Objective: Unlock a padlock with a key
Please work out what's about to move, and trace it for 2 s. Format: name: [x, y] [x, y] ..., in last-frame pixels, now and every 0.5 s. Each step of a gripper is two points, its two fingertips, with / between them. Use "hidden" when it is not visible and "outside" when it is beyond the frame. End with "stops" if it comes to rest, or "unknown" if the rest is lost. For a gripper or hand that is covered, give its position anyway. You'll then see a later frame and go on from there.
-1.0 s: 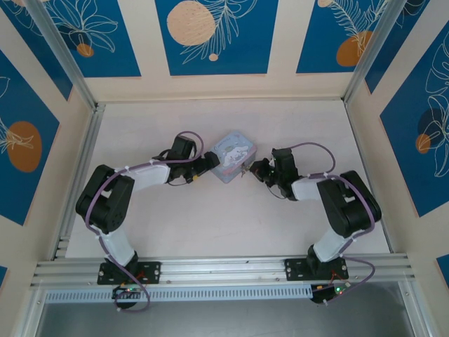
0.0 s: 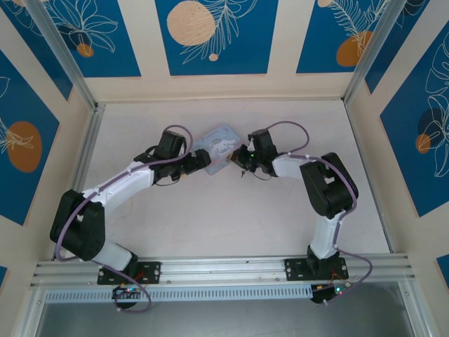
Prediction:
robot's left gripper: [183, 167]/[204, 157] [179, 163]/[200, 154] [144, 156]/[171, 150] [118, 161]/[145, 158] [127, 165]/[152, 164]
robot's right gripper: [235, 156]/[235, 156] [243, 159]/[244, 159] [267, 147]/[286, 156] [299, 148]/[323, 158] [293, 166]/[316, 170]

